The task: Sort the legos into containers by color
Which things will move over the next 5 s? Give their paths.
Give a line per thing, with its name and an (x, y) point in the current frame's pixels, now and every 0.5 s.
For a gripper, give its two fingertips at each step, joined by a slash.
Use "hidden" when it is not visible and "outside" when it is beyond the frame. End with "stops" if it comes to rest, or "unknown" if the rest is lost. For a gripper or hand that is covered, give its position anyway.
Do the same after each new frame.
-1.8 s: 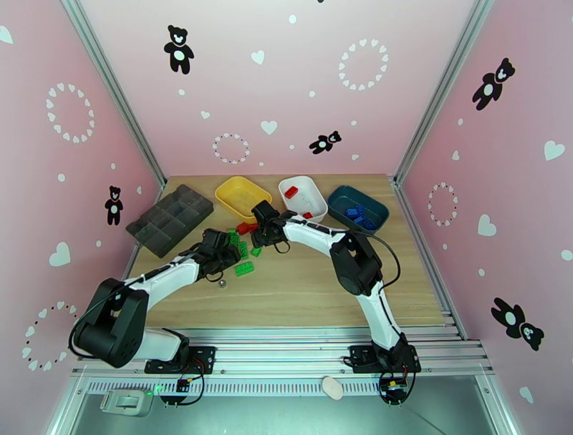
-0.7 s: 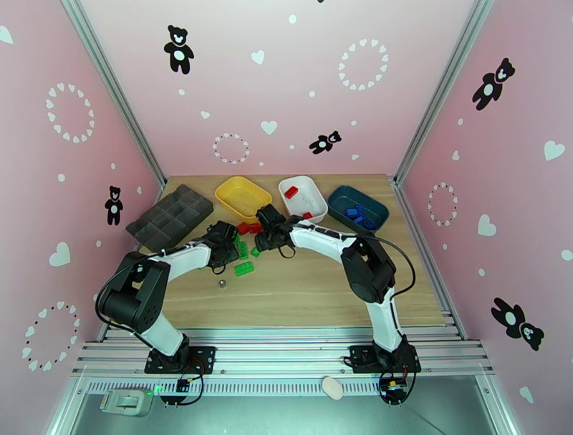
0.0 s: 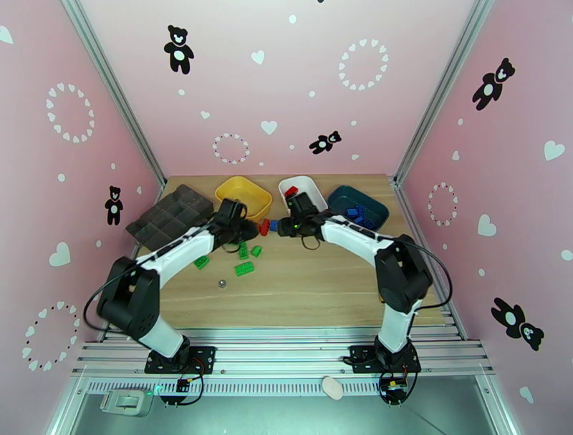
left gripper: (252, 230)/(255, 236) (294, 197)/(295, 204) (303, 192)/(307, 202) (273, 209)/(277, 219) (266, 223)/(272, 231) (261, 234)/(270, 240) (262, 230)/(273, 234) (262, 229)/(272, 233) (262, 230)/(271, 233) (261, 235)/(268, 239) (263, 241)/(269, 245)
right gripper: (279, 225)/(280, 235) (310, 218)/(310, 228) (312, 222)/(312, 232) (293, 227)/(293, 238) (287, 235)/(288, 246) (283, 241)/(284, 251) (285, 240)/(287, 250) (287, 239)/(288, 249) (288, 237)/(290, 248) stops

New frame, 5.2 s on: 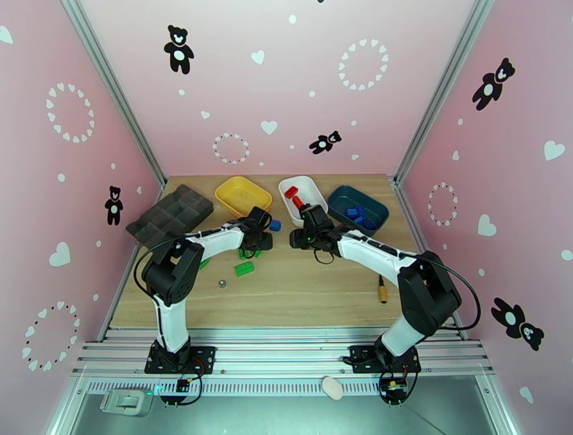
narrow red lego brick: hidden (269, 222) hidden hidden (304, 209) hidden hidden hidden hidden (304, 209) (304, 209)
red lego brick: hidden (249, 232) (249, 232) (249, 232) (249, 232) hidden hidden hidden hidden hidden (301, 214)
left gripper: (264, 243)/(270, 247) (268, 232)/(274, 237) (286, 212)/(290, 218) (288, 207)/(292, 214) (273, 217)/(279, 225) (256, 230)/(266, 237) (251, 233)/(262, 238) (250, 233)/(260, 237) (251, 234)/(258, 238) (264, 237)/(270, 242) (292, 212)/(296, 217)
right gripper: (292, 235)/(293, 246) (299, 226)/(300, 237) (311, 220)/(311, 230) (312, 221)/(312, 231) (304, 226)/(305, 237) (289, 230)/(290, 240) (285, 230)/(286, 241) (285, 230)/(286, 241) (286, 229)/(287, 240) (300, 223)/(301, 233) (316, 221)/(317, 231)

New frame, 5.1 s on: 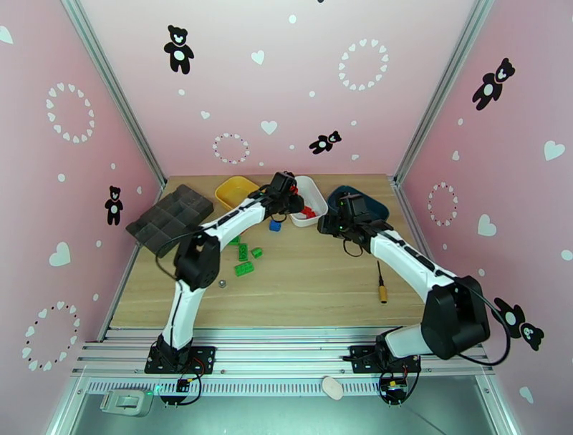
left gripper: (298, 206)/(302, 211) (299, 206)/(303, 215) (268, 213)/(271, 225) (245, 242)/(250, 255) (238, 248)/(244, 262) (240, 245)/(245, 259) (261, 232)/(266, 244) (293, 222)/(297, 234) (278, 225)/(284, 234) (263, 227)/(271, 235) (250, 229)/(260, 235)
right gripper: (320, 221)/(320, 231) (319, 223)/(320, 234) (288, 222)/(289, 233) (267, 223)/(269, 233) (263, 224)/(269, 232) (267, 227)/(274, 232) (282, 228)/(288, 234) (321, 220)/(325, 226) (316, 217)/(318, 224) (311, 214)/(312, 223) (304, 212)/(305, 222)

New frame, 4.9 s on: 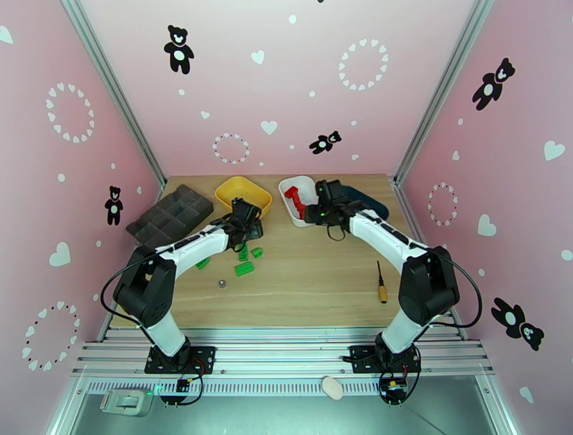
left gripper: (251, 229)/(261, 235) (245, 231)/(257, 235) (244, 227)/(256, 230) (246, 228)/(254, 231) (252, 228)/(258, 231) (258, 228)/(265, 232) (270, 221)/(276, 226) (291, 204)/(296, 212) (299, 198)/(303, 209) (264, 215)/(267, 227) (224, 235)/(231, 248)
right gripper: (306, 211)/(307, 221) (297, 217)/(297, 228) (294, 219)/(295, 230) (294, 219)/(295, 230) (299, 219)/(299, 229) (305, 218)/(305, 229) (311, 218)/(311, 229) (318, 221)/(318, 231) (321, 223)/(321, 234) (287, 233)/(288, 244) (245, 246)/(251, 257)

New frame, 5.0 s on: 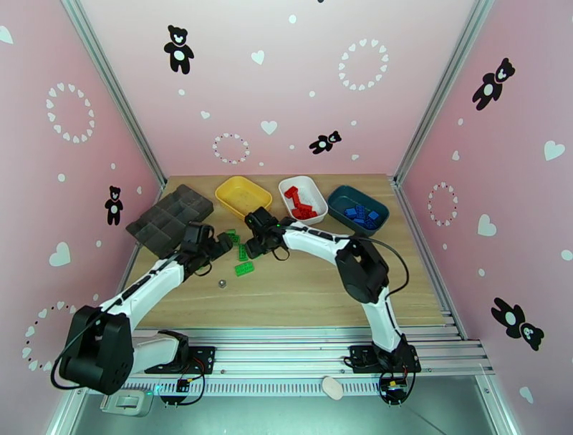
long green lego brick: (243, 252) (243, 252) (243, 252) (243, 252) (243, 252) (243, 252) (243, 252) hidden hidden (248, 247) (250, 239)
left gripper: (224, 235)/(231, 248) (224, 236)/(231, 247) (225, 236)/(231, 246) (226, 225)/(232, 235) (227, 211)/(233, 221) (230, 205)/(237, 215) (241, 233)/(246, 244) (241, 247)/(250, 254) (243, 252)/(252, 256) (244, 245)/(252, 248) (248, 216)/(254, 221)
right gripper: (245, 246)/(251, 257) (248, 247)/(254, 256) (251, 248)/(257, 254) (251, 231)/(256, 239) (250, 211)/(254, 219) (251, 196)/(254, 206) (256, 207)/(259, 217) (272, 232)/(275, 243) (275, 241)/(278, 252) stops

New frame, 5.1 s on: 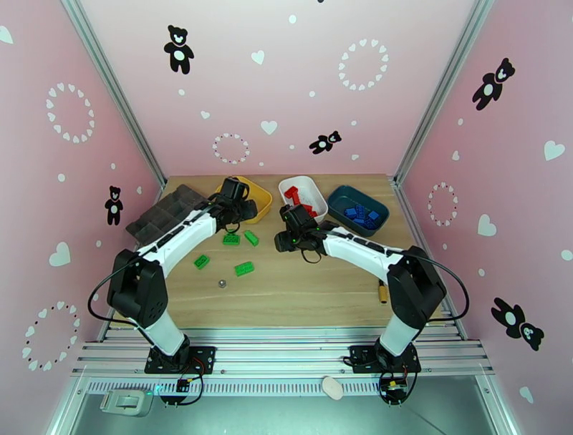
long green lego brick: (251, 237) (252, 239) (252, 239) (251, 241) (249, 229) (247, 215) hidden (245, 206) stops
left gripper: (249, 209)/(254, 215) (250, 233)/(259, 239) (253, 237)/(263, 241) (252, 239)/(260, 242) (253, 224)/(260, 229) (254, 205)/(260, 213) (250, 199)/(257, 209) (238, 220)/(246, 230) (235, 239)/(247, 246) (234, 238)/(244, 244) (233, 238)/(242, 243)
right gripper: (276, 238)/(278, 250) (280, 241)/(283, 253) (282, 244)/(285, 255) (280, 241)/(282, 253) (277, 234)/(279, 246) (275, 226)/(276, 238) (277, 226)/(278, 238) (274, 226)/(275, 239) stops

